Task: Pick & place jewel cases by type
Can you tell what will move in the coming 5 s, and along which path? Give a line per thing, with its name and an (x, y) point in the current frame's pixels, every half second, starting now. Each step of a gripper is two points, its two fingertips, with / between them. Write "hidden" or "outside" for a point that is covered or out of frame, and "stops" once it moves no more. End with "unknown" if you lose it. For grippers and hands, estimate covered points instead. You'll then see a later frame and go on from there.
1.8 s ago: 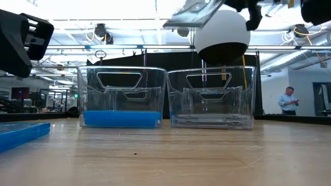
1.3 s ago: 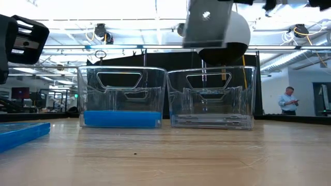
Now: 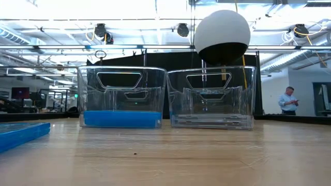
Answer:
clear jewel case: hidden hidden hidden hidden hidden hidden hidden hidden hidden (190, 13) (206, 30)

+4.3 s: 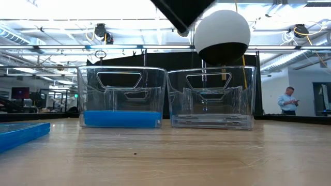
clear jewel case: (184, 6) (200, 23) (216, 40) (216, 66) (214, 85) (215, 89) (216, 89) (217, 88) (210, 112) stops
right gripper: outside outside (216, 25)/(217, 29) (212, 48)/(214, 52) (214, 65)/(217, 69) (214, 62)/(217, 69) (213, 54)/(215, 66) (211, 46)/(214, 62) (215, 43)/(218, 55) (223, 21)/(222, 28) outside

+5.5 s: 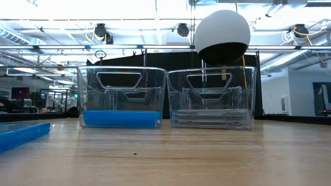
blue disc case: (17, 135) (17, 135) (17, 135) (19, 136) (21, 137) (29, 134) (42, 128) (41, 103) (26, 48) hidden hidden
right gripper: outside outside (88, 30)/(89, 38) (96, 61)/(98, 68) (103, 92)/(106, 98) (104, 112)/(108, 119) (100, 124)/(106, 134) (95, 100)/(100, 109) (88, 29)/(91, 31) outside outside

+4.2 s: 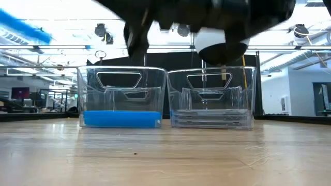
blue disc case: (20, 26) hidden hidden hidden hidden hidden (136, 46) (134, 63) (132, 85) (123, 88) (121, 89)
right gripper: (85, 0)/(87, 0) outside outside outside outside outside (148, 29)/(149, 34) (146, 46)/(148, 51) (144, 67)/(147, 72) (138, 67)/(145, 78) (140, 63)/(149, 82)

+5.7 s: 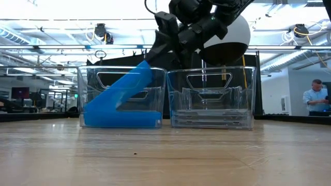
blue disc case: (119, 90) (121, 108) stops
left gripper: outside outside (58, 15)/(56, 19) outside outside outside (77, 33)/(76, 37) (75, 40)/(74, 44) (76, 48)/(75, 51) (76, 53)/(74, 57) (77, 53)/(75, 57)
right gripper: (143, 61)/(168, 79) (145, 57)/(181, 75) (163, 39)/(165, 50) (194, 2)/(195, 7) (227, 4)/(230, 7) (246, 17)/(246, 20) (254, 19)/(255, 22) (253, 29)/(253, 32) (253, 29)/(254, 32) (253, 28)/(254, 31) (253, 25)/(253, 28)

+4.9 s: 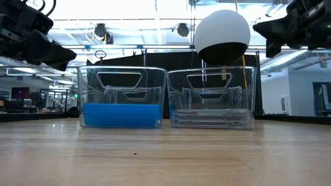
right gripper: (253, 26)/(253, 29) (253, 23)/(254, 27) (253, 21)/(254, 24) stops

